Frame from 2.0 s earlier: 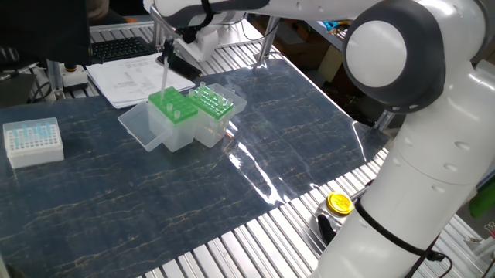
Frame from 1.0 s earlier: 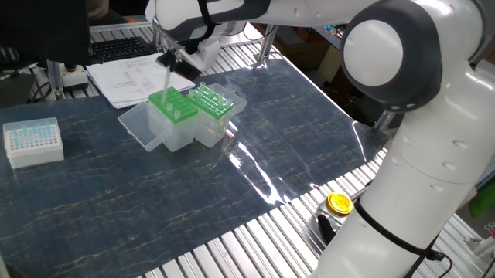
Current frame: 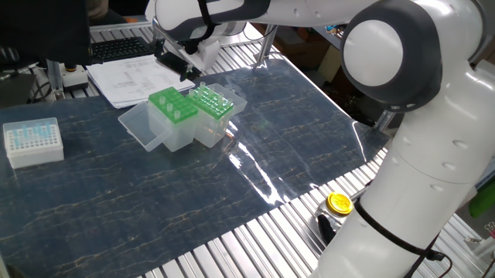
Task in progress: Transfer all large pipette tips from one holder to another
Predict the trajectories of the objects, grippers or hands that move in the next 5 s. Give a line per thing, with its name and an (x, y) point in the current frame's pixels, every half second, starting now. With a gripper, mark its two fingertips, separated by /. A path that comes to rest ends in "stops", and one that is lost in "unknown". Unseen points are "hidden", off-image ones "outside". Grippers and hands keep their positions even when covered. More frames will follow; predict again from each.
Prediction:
gripper: (170, 69)/(169, 68) (181, 80)/(159, 59) (188, 86)/(165, 67) (193, 89)/(170, 72) (196, 90)/(174, 74) (198, 92)/(177, 75) (197, 94)/(176, 78) (199, 97)/(178, 81) stops

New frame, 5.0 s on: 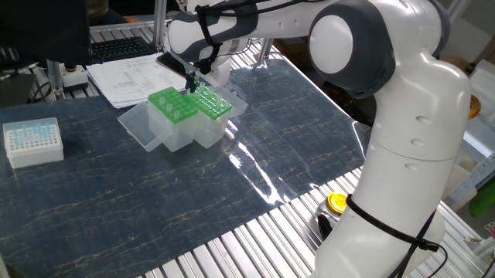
gripper: (200, 98)/(179, 82) (190, 91)/(189, 90) (195, 94)/(194, 93) (196, 92)/(195, 92) (197, 88)/(196, 87) (199, 84)/(198, 84) (199, 77)/(198, 76) (200, 66)/(200, 66) stops

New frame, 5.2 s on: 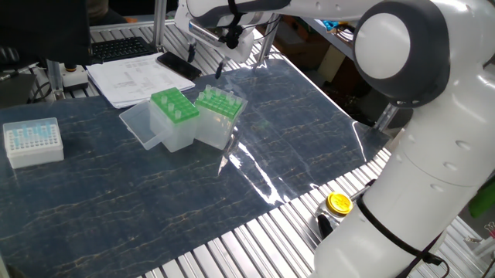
gripper: (201, 68)/(201, 68) (212, 75)/(193, 64) (217, 87)/(192, 72) (216, 97)/(193, 82) (213, 100)/(190, 85) (212, 102)/(189, 87) stops

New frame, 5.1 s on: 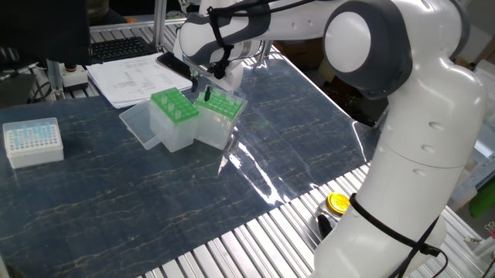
large clear pipette tip: (196, 114) (196, 114) (196, 114) (197, 111) (199, 103) (200, 97) (200, 88) (200, 84) (200, 78) (200, 72) (200, 68)
gripper: (211, 104)/(188, 89) (211, 104)/(188, 89) (204, 99)/(195, 93) (203, 92)/(201, 91) (204, 83)/(203, 82) (204, 79)/(202, 77) (204, 69)/(202, 67) (204, 64)/(202, 63) (205, 55)/(204, 54) (205, 52)/(203, 50) (205, 49)/(204, 48)

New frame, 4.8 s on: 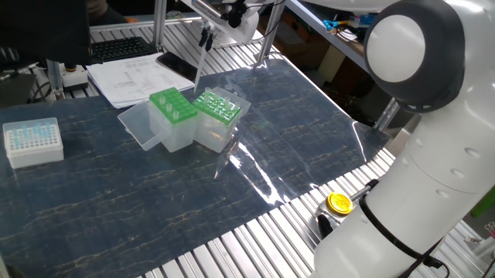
large clear pipette tip: (200, 68) (201, 68) (201, 68) (202, 69) (196, 69) (186, 66) (172, 63) (167, 63) (163, 64) (160, 65) (158, 66)
gripper: (205, 49)/(204, 48) (206, 49)/(204, 48) (206, 49)/(204, 48) (206, 49)/(204, 48) (200, 49)/(198, 48) (187, 44)/(185, 43) (174, 42)/(172, 41) (166, 44)/(164, 42) (163, 44)/(162, 43) stops

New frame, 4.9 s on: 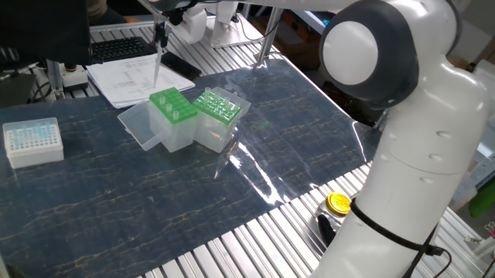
large clear pipette tip: (158, 66) (158, 67) (158, 69) (160, 71) (160, 74) (160, 79) (161, 82) (162, 83) (161, 91) (160, 105) (159, 111)
gripper: (161, 45)/(160, 43) (161, 45)/(159, 44) (162, 49)/(160, 48) (163, 49)/(161, 48) (162, 51)/(161, 50) (163, 55)/(161, 53) (166, 62)/(164, 61) stops

